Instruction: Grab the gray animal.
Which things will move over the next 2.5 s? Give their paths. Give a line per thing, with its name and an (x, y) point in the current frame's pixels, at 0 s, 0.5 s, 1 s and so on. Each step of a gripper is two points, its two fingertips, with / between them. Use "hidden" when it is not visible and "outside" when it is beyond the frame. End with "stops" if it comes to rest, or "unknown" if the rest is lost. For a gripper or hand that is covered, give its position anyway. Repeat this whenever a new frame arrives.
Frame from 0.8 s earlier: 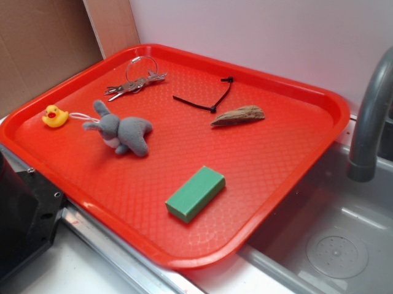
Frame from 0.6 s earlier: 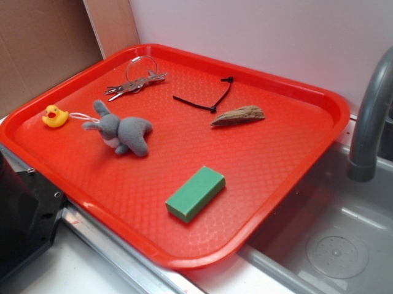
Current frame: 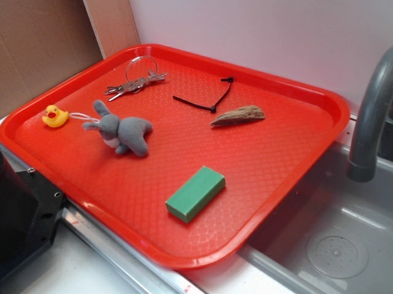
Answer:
gray plush rabbit: (122, 132) (122, 132) (122, 132) (111, 125) (111, 115) (103, 36)
robot's right gripper: outside outside/(120, 23) (115, 88)/(104, 115) (118, 131)/(111, 158) (114, 120)/(112, 139) (93, 36)/(105, 50)

